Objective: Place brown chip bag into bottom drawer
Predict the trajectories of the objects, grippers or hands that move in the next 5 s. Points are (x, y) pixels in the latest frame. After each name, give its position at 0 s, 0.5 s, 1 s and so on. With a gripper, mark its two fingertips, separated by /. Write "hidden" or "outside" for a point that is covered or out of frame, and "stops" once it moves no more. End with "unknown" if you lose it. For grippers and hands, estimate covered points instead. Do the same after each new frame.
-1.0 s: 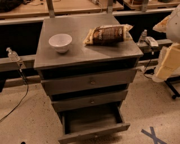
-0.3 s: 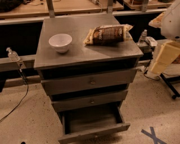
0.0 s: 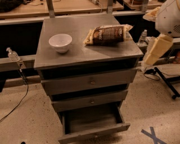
brown chip bag: (108, 35) (108, 35) (108, 35) (108, 35) (108, 35) (110, 36) (113, 37) (117, 37) (137, 40) (143, 56) (132, 75)
robot gripper: (143, 66)/(143, 17) (129, 54)/(129, 11) (120, 50)/(121, 10) (116, 49)/(116, 13) (116, 45)/(116, 21) (120, 40)/(120, 29) (124, 37)/(124, 30) (128, 35)/(128, 30) (143, 24)/(143, 21) (154, 32)/(153, 28) (147, 54)/(145, 50)

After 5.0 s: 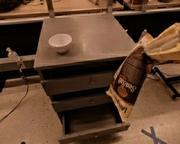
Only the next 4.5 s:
brown chip bag: (132, 75) (125, 83) (118, 91) (117, 95) (116, 97) (114, 99) (113, 101) (113, 101) (113, 102) (113, 114)
robot gripper: (147, 54)/(145, 50) (135, 66)/(135, 62) (124, 78)/(125, 74) (121, 84)/(122, 80) (119, 87)/(121, 84) (117, 91)/(119, 87) (116, 92)/(117, 89) (115, 93)/(117, 89) (114, 94)/(117, 89) (112, 97)/(117, 89)

